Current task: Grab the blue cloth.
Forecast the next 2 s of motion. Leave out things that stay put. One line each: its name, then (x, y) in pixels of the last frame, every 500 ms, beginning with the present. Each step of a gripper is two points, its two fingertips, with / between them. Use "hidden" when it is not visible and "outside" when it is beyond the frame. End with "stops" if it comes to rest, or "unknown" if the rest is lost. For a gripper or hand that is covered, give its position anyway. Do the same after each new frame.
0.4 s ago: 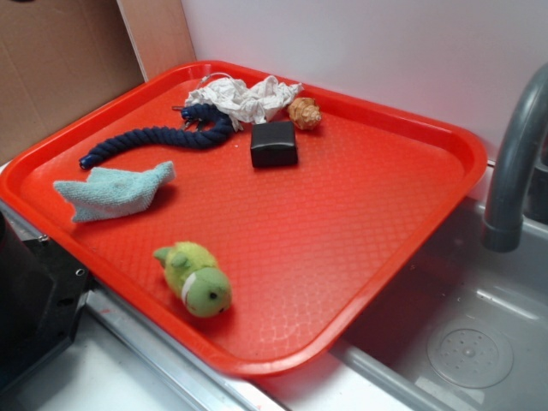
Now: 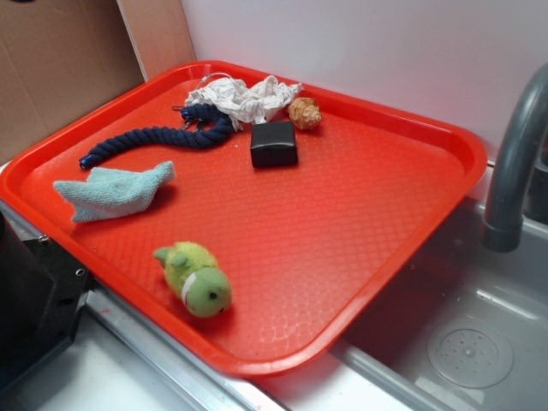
light blue cloth: (113, 192) (113, 192) (113, 192) (91, 159) (69, 125)
robot's right gripper: (6, 9)/(45, 21) (55, 83)/(79, 110) (139, 170)/(149, 209) (149, 188)/(154, 209) (126, 139)/(131, 149)

